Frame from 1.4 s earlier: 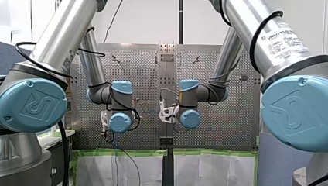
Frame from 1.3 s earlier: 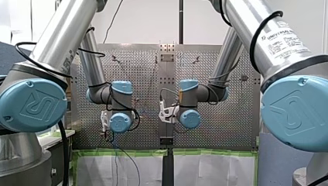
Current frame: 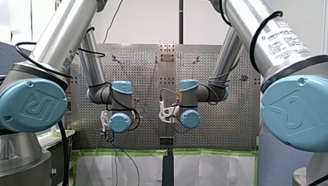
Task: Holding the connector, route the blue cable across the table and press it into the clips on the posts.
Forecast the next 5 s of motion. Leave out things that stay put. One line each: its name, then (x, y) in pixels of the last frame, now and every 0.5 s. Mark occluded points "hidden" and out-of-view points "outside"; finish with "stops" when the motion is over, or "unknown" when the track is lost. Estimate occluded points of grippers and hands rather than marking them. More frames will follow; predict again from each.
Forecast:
blue cable with connector: (116, 140) (116, 140) (116, 140) (116, 140) (116, 140) (115, 139) (113, 136) (114, 135) (114, 131) (113, 126) (112, 122)
robot's left gripper: (134, 112) (134, 112) (134, 112) (134, 112) (134, 112) (130, 112) (126, 110) (130, 106) (123, 95) (114, 84) (114, 72)
robot's right gripper: (175, 111) (175, 111) (175, 111) (175, 111) (175, 111) (173, 106) (174, 108) (172, 106) (165, 87) (160, 80) (153, 74)

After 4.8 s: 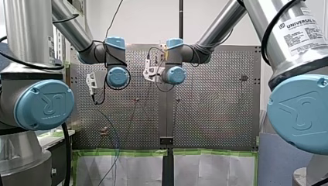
blue cable with connector: (113, 123) (110, 120) (106, 115) (103, 110) (99, 107) (98, 106) (97, 105) (96, 106) stops
robot's left gripper: (115, 77) (112, 71) (108, 67) (105, 62) (105, 59) (105, 58) (104, 58) (102, 57) (102, 58) stops
robot's right gripper: (156, 77) (149, 69) (146, 67) (143, 64) (140, 59) (137, 54) (134, 51) (135, 57) (134, 58) (135, 60) (139, 60)

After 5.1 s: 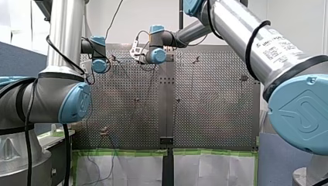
blue cable with connector: (94, 108) (97, 107) (99, 106) (100, 104) (101, 103) (102, 103) (103, 103) (104, 104) (102, 105) (101, 106) (103, 108)
robot's left gripper: (102, 61) (101, 63) (104, 65) (105, 63) (113, 52) (120, 54) (124, 53) (128, 57) (127, 64) (125, 69) (121, 68)
robot's right gripper: (139, 60) (140, 59) (140, 59) (141, 59) (143, 59) (143, 59) (143, 58) (143, 58) (143, 59) (144, 66) (144, 75)

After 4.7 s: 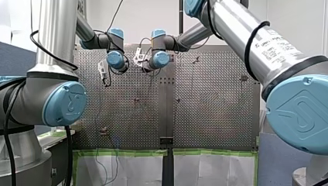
blue cable with connector: (101, 107) (104, 109) (102, 111) (102, 109) (104, 106) (105, 104) (107, 102) (108, 100) stops
robot's left gripper: (124, 67) (122, 74) (121, 92) (120, 99) (126, 98) (125, 103) (125, 99) (125, 100) (124, 104) (123, 103) (120, 98)
robot's right gripper: (144, 69) (144, 76) (144, 85) (146, 97) (148, 97) (151, 103) (156, 102) (160, 101) stops

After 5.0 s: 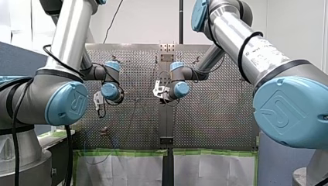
robot's left gripper: (120, 98) (114, 95) (117, 92) (124, 91) (139, 91) (150, 98) (156, 93) (145, 93) (146, 97) (148, 100) (148, 100)

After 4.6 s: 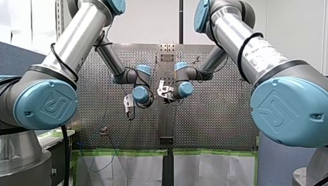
blue cable with connector: (109, 99) (109, 99) (109, 99) (109, 98) (111, 96) (114, 92) (117, 88) stops
robot's left gripper: (149, 101) (148, 100) (147, 100) (147, 95) (146, 88) (147, 75) (148, 60) (149, 53) (148, 60) stops
robot's right gripper: (165, 100) (165, 100) (166, 100) (166, 94) (168, 83) (169, 73) (172, 56) (174, 50) (173, 56) (173, 57) (172, 60)

